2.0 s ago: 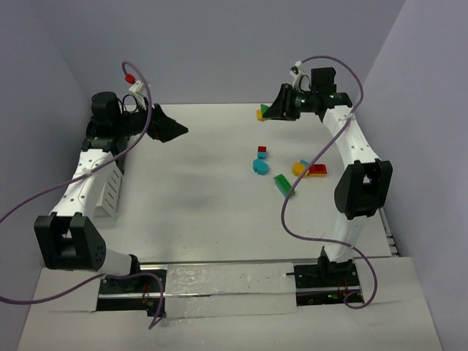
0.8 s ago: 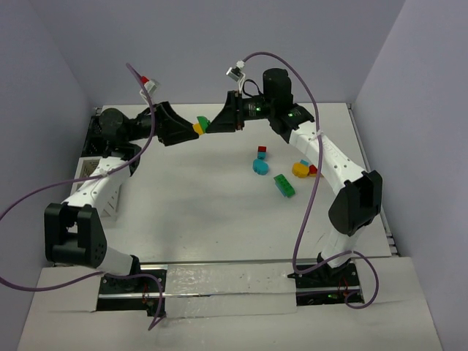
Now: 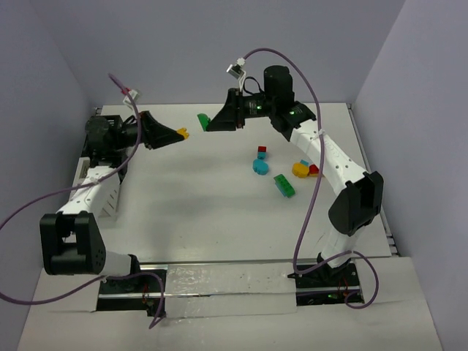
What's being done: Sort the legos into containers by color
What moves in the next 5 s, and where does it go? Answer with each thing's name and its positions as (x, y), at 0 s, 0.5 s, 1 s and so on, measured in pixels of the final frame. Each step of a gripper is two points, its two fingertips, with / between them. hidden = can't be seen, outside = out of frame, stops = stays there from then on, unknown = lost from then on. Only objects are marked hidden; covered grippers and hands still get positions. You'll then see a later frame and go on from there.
small yellow lego brick: (182, 133) (118, 135) (94, 159) (90, 165) hidden hidden hidden hidden hidden hidden hidden
curved green lego brick: (204, 121) (214, 111) (218, 118) (218, 123) (216, 134) (200, 143) (189, 148) (188, 148) (156, 138) (92, 135) (89, 139)
robot's left gripper: (183, 135)/(183, 135) (103, 138)/(108, 137) (88, 165)/(94, 163) (82, 170)/(96, 165) (103, 126)/(117, 125) (175, 138)/(182, 136) (185, 147)/(191, 147) (189, 150)/(191, 149) (148, 131)/(151, 131) (90, 136)/(94, 135) (87, 139)/(96, 138)
robot's right gripper: (206, 127)/(208, 125) (216, 119)/(219, 116) (219, 125)/(224, 122) (220, 129)/(224, 126) (218, 141)/(223, 137) (195, 151)/(199, 143) (191, 156)/(194, 147) (191, 157)/(195, 148) (190, 162)/(200, 137) (204, 161)/(217, 139) (224, 153)/(240, 135)

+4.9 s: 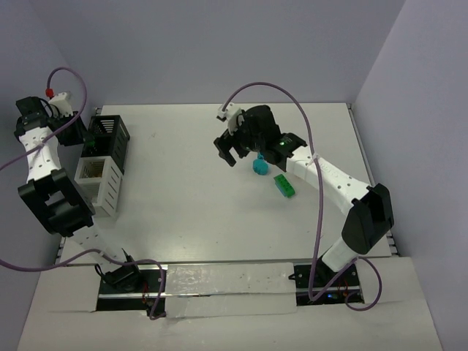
long blue lego brick: (282, 188) (283, 188) (283, 188) (283, 188) (265, 167) (242, 145) (212, 136) (209, 138) (208, 138) (205, 146) (204, 155)
curved green lego brick: (281, 181) (281, 181) (281, 181) (281, 181) (265, 158) (245, 134) (216, 125) (212, 127) (211, 126) (207, 136) (207, 146)
curved green lego brick: (288, 190) (289, 190) (289, 190) (290, 190) (273, 170) (252, 149) (222, 142) (219, 145) (218, 144) (225, 139) (228, 140)
robot's left gripper: (87, 139)/(93, 138) (86, 139)/(103, 137) (115, 110)/(135, 117) (116, 113)/(137, 119) (126, 117)/(144, 123) (171, 133)/(178, 137) (198, 128)/(199, 134) (207, 127)/(205, 132) (208, 130)/(207, 132) (199, 139)/(200, 141) (204, 148)/(205, 151)
robot's right gripper: (220, 154)/(236, 136) (254, 167)/(270, 154) (282, 184)/(294, 177) (284, 189)/(294, 184) (284, 190)/(290, 186) (244, 143)/(249, 139) (218, 139)/(221, 137) (215, 141)/(217, 139) (214, 140)/(215, 137) (228, 131)/(230, 129) (221, 137)/(224, 135)

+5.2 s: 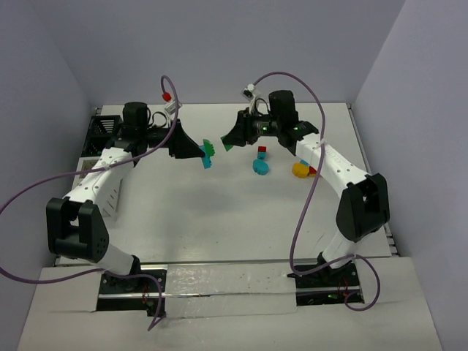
curved green lego brick: (208, 148) (207, 151) (208, 149) (208, 146) (209, 144) (209, 143) (208, 142) stops
curved green lego brick: (227, 143) (243, 167) (235, 160) (227, 154) (219, 147) (218, 144) stops
robot's left gripper: (204, 151)/(205, 153) (201, 154)/(203, 157) (202, 158)/(203, 161) (204, 158)/(204, 161) (206, 148)/(205, 150) (206, 146)/(205, 149) (206, 146)/(205, 148) (204, 144)/(203, 147) (203, 141)/(202, 144) stops
robot's right gripper: (223, 141)/(228, 138) (236, 166)/(242, 163) (223, 152)/(226, 150) (218, 149)/(220, 147) (216, 145)/(217, 143) (216, 143)/(216, 141) (215, 140)/(215, 138) (213, 143)/(214, 141) (211, 140)/(212, 137) stops

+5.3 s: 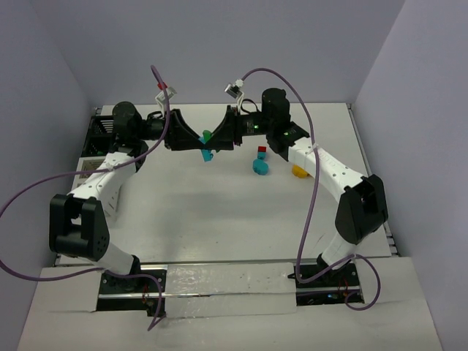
long blue lego brick: (205, 149) (195, 150) (177, 147) (115, 148) (92, 174) (93, 188) (89, 190) (93, 199) (94, 199) hidden hidden
curved green lego brick: (208, 139) (215, 136) (221, 134) (221, 141) (222, 145) (223, 147) (223, 147) (221, 149) (206, 156) (202, 154) (201, 150)
curved green lego brick: (217, 143) (223, 140) (229, 139) (229, 146) (230, 150) (231, 152) (231, 152) (229, 154) (215, 161) (212, 159) (211, 156)
robot's left gripper: (206, 142)/(205, 145) (206, 144)/(205, 146) (178, 142)/(179, 144) (101, 136)/(107, 136) (84, 172)/(91, 171) (85, 183)/(93, 182) (75, 182)/(91, 181) (82, 154)/(100, 156) (176, 132)/(182, 139) (196, 140)/(197, 148) (200, 142)/(199, 150)
robot's right gripper: (203, 147)/(204, 142) (205, 144)/(206, 142) (216, 139)/(217, 137) (216, 148)/(219, 145) (219, 152)/(222, 148) (219, 154)/(223, 150) (220, 154)/(223, 150) (220, 155)/(223, 151) (204, 165)/(205, 159) (200, 163)/(201, 157) (198, 159)/(198, 154)

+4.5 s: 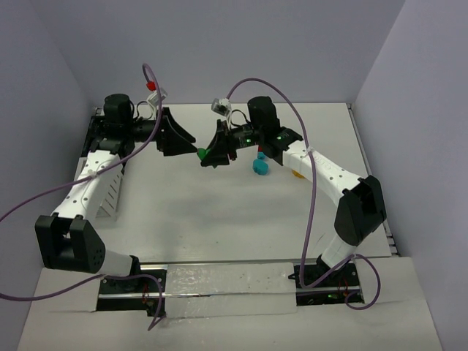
curved green lego brick: (203, 154) (201, 150) (200, 148) (201, 147) (202, 151) (202, 152) (202, 152) (201, 154) (165, 153) (117, 140) (98, 140)
curved green lego brick: (212, 159) (211, 156) (210, 154) (210, 152) (210, 154) (209, 154) (209, 154) (208, 156) (216, 152) (218, 151) (218, 149)
robot's left gripper: (196, 140)/(197, 148) (199, 142)/(199, 150) (201, 144)/(200, 149) (201, 143)/(200, 146) (199, 146)/(199, 149) (199, 147)/(199, 150) (199, 146)/(199, 150) (198, 148)/(198, 152) (165, 150)/(168, 153) (100, 131)/(108, 131) (89, 133)/(97, 133)
robot's right gripper: (200, 163)/(201, 158) (198, 159)/(199, 154) (197, 157)/(197, 152) (197, 156)/(198, 148) (211, 152)/(212, 146) (211, 154)/(212, 147) (207, 153)/(208, 147) (207, 153)/(207, 149) (216, 150)/(217, 147) stops

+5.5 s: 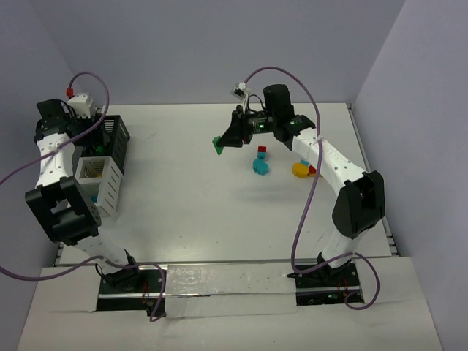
curved green lego brick: (218, 145) (205, 133) (195, 128) (193, 130) (191, 131) (149, 125) (101, 126) (100, 141) hidden hidden hidden
robot's left gripper: (89, 138)/(109, 139) (129, 109)/(143, 114) (181, 124)/(184, 126) (191, 124)/(192, 127) (193, 127)/(193, 128) (128, 113)/(132, 112) (93, 128)/(100, 128) (94, 141)/(103, 141) (87, 134)/(106, 134) (128, 114)/(143, 121) (134, 120)/(148, 126)
robot's right gripper: (217, 143)/(219, 140) (205, 120)/(207, 120) (195, 123)/(195, 123) (193, 125)/(194, 125) (193, 126)/(193, 125) (213, 122)/(221, 121) (227, 137)/(240, 131) (233, 140)/(248, 134) (273, 143)/(290, 137) (317, 165)/(325, 151) (316, 172)/(320, 158)

